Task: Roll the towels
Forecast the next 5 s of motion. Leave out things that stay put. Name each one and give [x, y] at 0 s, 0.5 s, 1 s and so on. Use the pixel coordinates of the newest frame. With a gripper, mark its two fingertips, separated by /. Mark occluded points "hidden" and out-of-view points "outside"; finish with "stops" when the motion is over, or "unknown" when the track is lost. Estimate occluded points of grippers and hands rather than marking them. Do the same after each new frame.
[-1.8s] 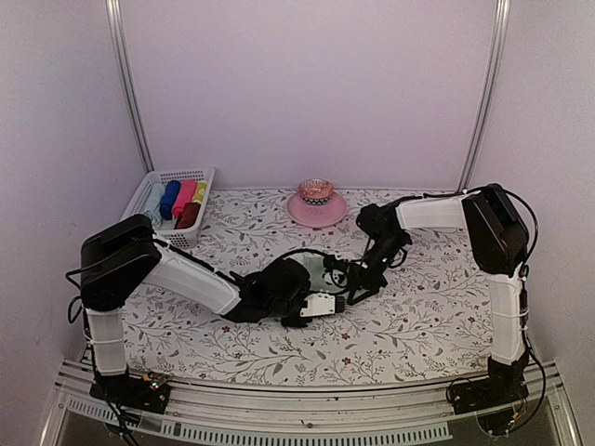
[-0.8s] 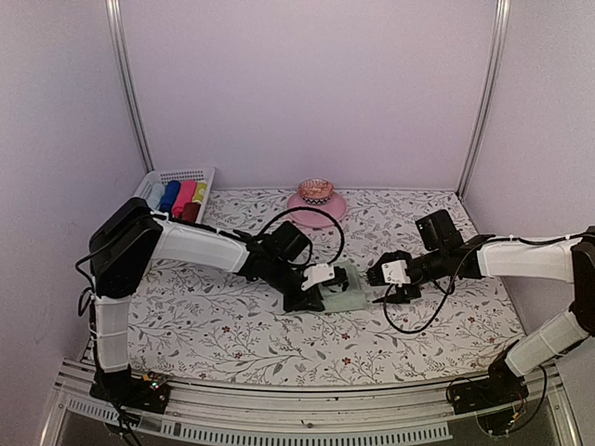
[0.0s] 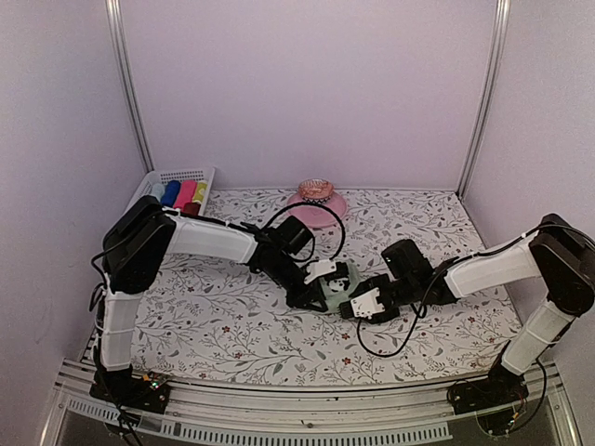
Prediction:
robot's left gripper: [324, 305]/[325, 310] [324, 305]/[325, 311] [306, 290]/[310, 311] [306, 291]/[308, 319] [314, 294]/[314, 320] [318, 306]/[318, 321] [322, 315]/[322, 319] [323, 313]/[323, 316] [321, 310]/[322, 313] stops
robot's right gripper: [356, 316]/[351, 297] [353, 308]/[350, 296] [350, 306]/[348, 298] [346, 305]/[343, 297] [347, 314]/[344, 309] [349, 315]/[346, 310] [353, 317]/[348, 307] [367, 308]/[360, 289] [367, 314]/[358, 290] [356, 322]/[347, 299] [352, 319]/[346, 303]

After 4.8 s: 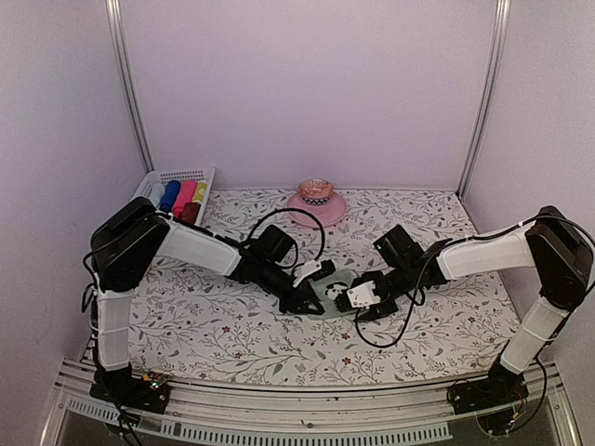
light green panda towel: [339, 295] [335, 294] [324, 295] [327, 301] [328, 303] [329, 303] [333, 305] [337, 303] [338, 301] [334, 300] [329, 300]
robot's left gripper: [320, 310]/[320, 311] [316, 305]/[318, 317] [296, 301]/[300, 324] [311, 302]/[313, 330] [311, 311]/[311, 336] [314, 321]/[314, 325] [317, 323]/[317, 326] [318, 316]/[319, 318] [318, 315]/[318, 318] [315, 310]/[317, 321] [296, 295]/[303, 319]
robot's right gripper: [354, 321]/[346, 300] [345, 309]/[342, 301] [338, 308]/[335, 302] [341, 315]/[338, 311] [345, 318]/[342, 314] [346, 319]/[343, 315] [360, 320]/[349, 303] [364, 321]/[352, 297] [356, 323]/[345, 300] [348, 314]/[343, 301] [342, 310]/[339, 303]

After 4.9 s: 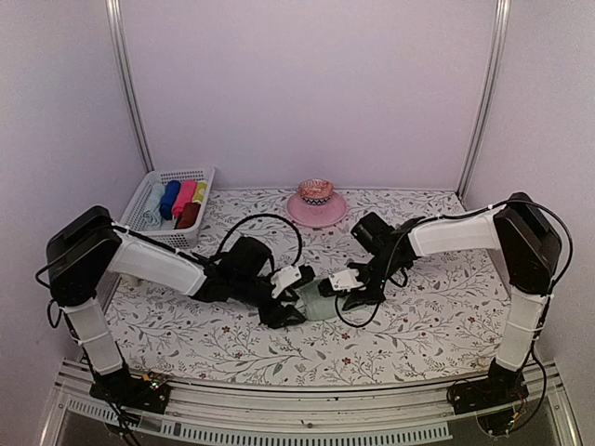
light green panda towel: [330, 299] [328, 303] [333, 306] [337, 305] [350, 304] [356, 303] [351, 302] [349, 301] [342, 298] stops
robot's left gripper: [298, 301]/[304, 321] [307, 304]/[312, 334] [316, 313]/[319, 337] [324, 325]/[325, 330] [343, 319]/[345, 323] [342, 316]/[344, 319] [340, 315]/[342, 317] [337, 313]/[344, 320] [313, 292]/[329, 307] [310, 302]/[323, 329] [321, 301]/[330, 331]
robot's right gripper: [344, 310]/[340, 302] [341, 316]/[338, 310] [345, 322]/[342, 316] [353, 320]/[345, 307] [374, 281]/[371, 259] [385, 290]/[378, 262] [368, 317]/[358, 296] [362, 312]/[358, 303] [352, 304]/[348, 297] stops

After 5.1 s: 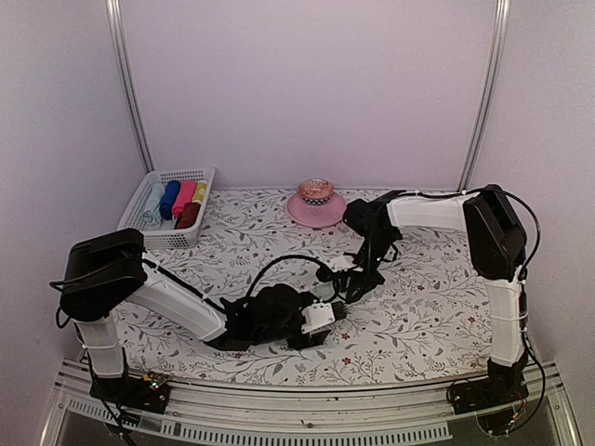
robot's left gripper: [321, 302]/[329, 330] [326, 299]/[331, 324] [331, 311]/[332, 316] [333, 309]/[335, 313] [329, 301]/[332, 303] [331, 303]/[333, 304] [316, 294]/[332, 303] [318, 292]/[333, 294] [327, 297]/[339, 296] [329, 301]/[335, 300] [333, 300]/[333, 299]
robot's right gripper: [348, 305]/[343, 298] [348, 307]/[344, 300] [351, 309]/[344, 299] [375, 292]/[366, 270] [364, 299]/[355, 278] [353, 298]/[347, 285] stops

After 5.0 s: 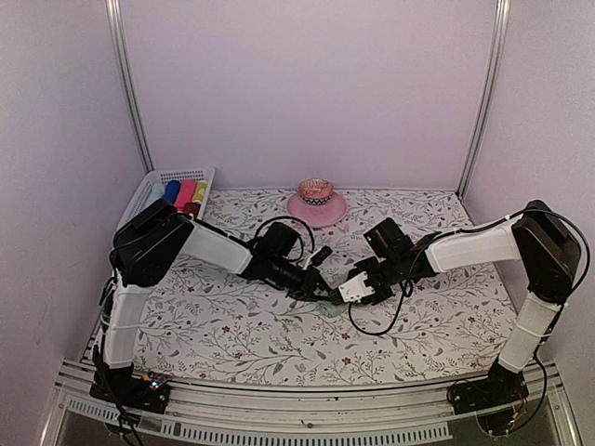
light green panda towel: [341, 294] [329, 260] [275, 234] [180, 194] [158, 205] [164, 217] stops
robot's left gripper: [333, 300]/[333, 299] [319, 268]/[320, 268] [265, 242]/[266, 242] [163, 199]/[164, 199] [150, 216]/[151, 216] [159, 229]/[161, 229] [162, 231]/[164, 231] [165, 232]/[167, 232] [158, 230]/[170, 229] [161, 212]/[167, 212] [174, 227]/[178, 227]
robot's right gripper: [352, 300]/[346, 285] [357, 277]/[351, 238] [357, 263]/[357, 224] [357, 267]/[357, 228] [355, 271]/[355, 233] [355, 276]/[354, 238] [356, 276]/[354, 238] [356, 277]/[354, 240] [355, 279]/[354, 242] [353, 285]/[350, 249] [353, 286]/[350, 249]

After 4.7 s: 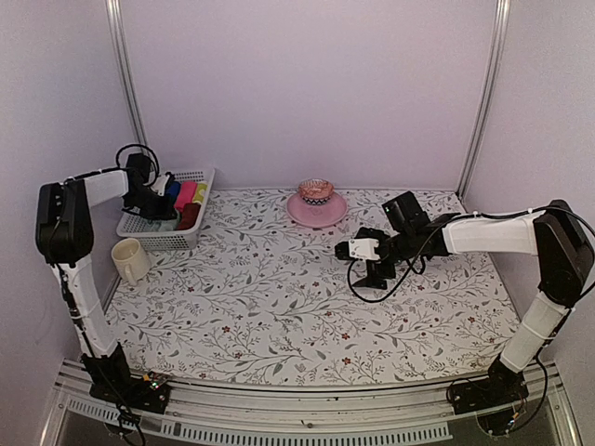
robot's left gripper: [173, 217]/[177, 217] [172, 227]/[176, 227] [162, 228]/[166, 228] [156, 219]/[162, 219] [162, 220]/[166, 219] [169, 211]/[174, 211] [168, 220]/[173, 220] [162, 221]/[166, 221] [150, 221]/[156, 220] [148, 220]/[163, 218] [135, 177]/[162, 172]
robot's right gripper: [353, 286]/[350, 249] [353, 286]/[350, 249] [353, 287]/[349, 250] [351, 289]/[348, 252] [350, 293]/[346, 256] [350, 295]/[346, 258] [350, 295]/[346, 258] [350, 295]/[346, 259] [350, 297]/[345, 260] [349, 297]/[344, 261] [352, 265]/[356, 230]

